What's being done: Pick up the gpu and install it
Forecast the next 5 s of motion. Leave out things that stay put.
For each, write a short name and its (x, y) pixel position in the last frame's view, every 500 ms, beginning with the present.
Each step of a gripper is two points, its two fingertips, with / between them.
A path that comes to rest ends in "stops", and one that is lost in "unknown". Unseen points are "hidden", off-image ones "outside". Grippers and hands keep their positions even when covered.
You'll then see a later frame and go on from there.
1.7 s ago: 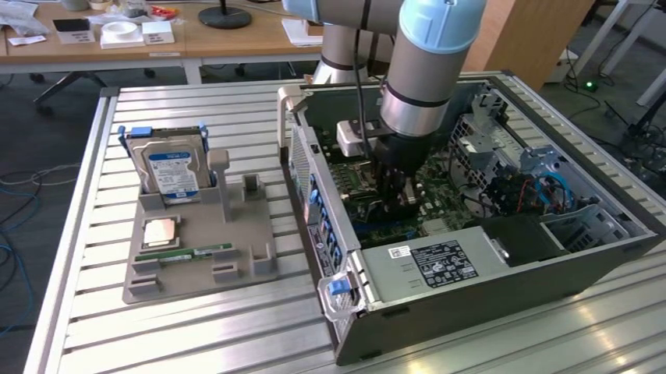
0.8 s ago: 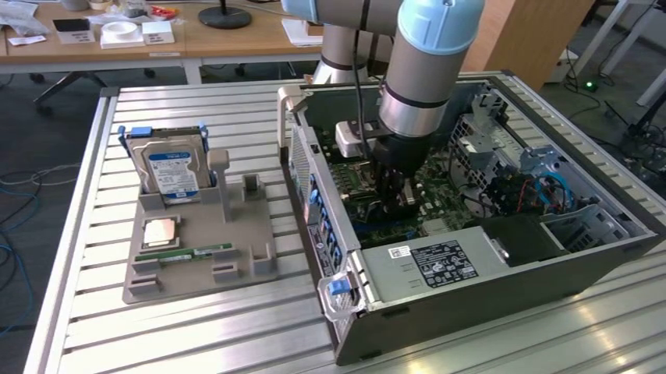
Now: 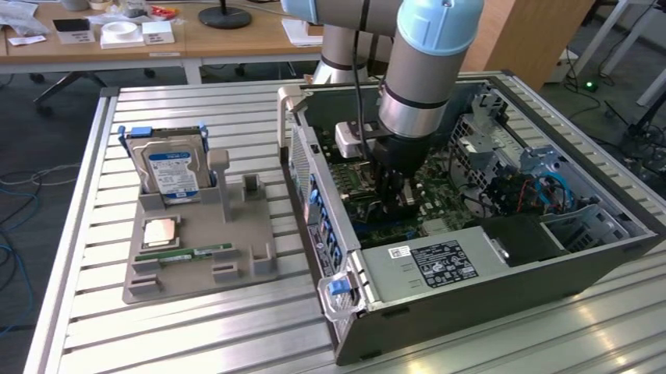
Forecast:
black robot gripper: (385, 209)/(387, 213) (384, 207)/(387, 214) (383, 206)/(387, 216) (382, 204)/(387, 217) (381, 200)/(388, 218) (379, 197)/(390, 219) (378, 193)/(391, 220) (378, 190)/(392, 219) (379, 187)/(392, 216) (379, 184)/(393, 212) (380, 181)/(393, 209)

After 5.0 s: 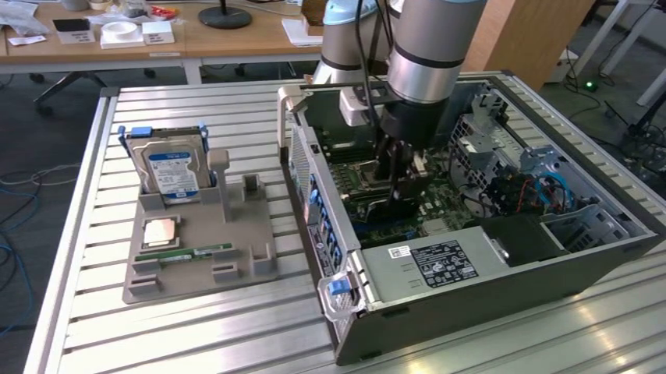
black robot gripper: (380, 181)/(393, 209) (381, 179)/(394, 207) (381, 178)/(394, 206) (381, 177)/(395, 205) (382, 174)/(396, 202) (383, 170)/(396, 198) stops

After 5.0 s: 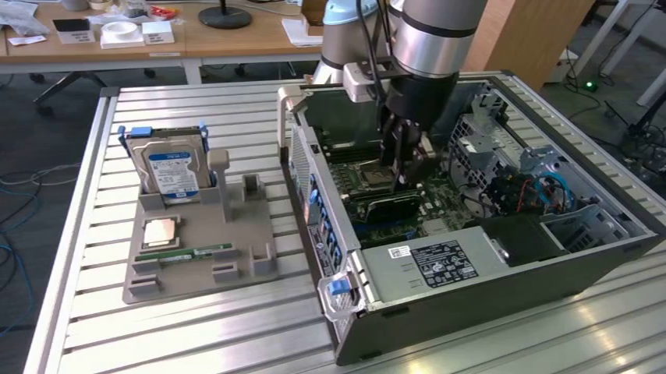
black robot gripper: (384, 167)/(398, 194) (384, 167)/(398, 194) (385, 167)/(397, 192) (386, 170)/(396, 189) (388, 173)/(395, 187) (389, 176)/(393, 184) (390, 179)/(392, 182) (390, 179)/(392, 182) (390, 180)/(392, 183) (389, 183)/(391, 186) (388, 185)/(390, 189)

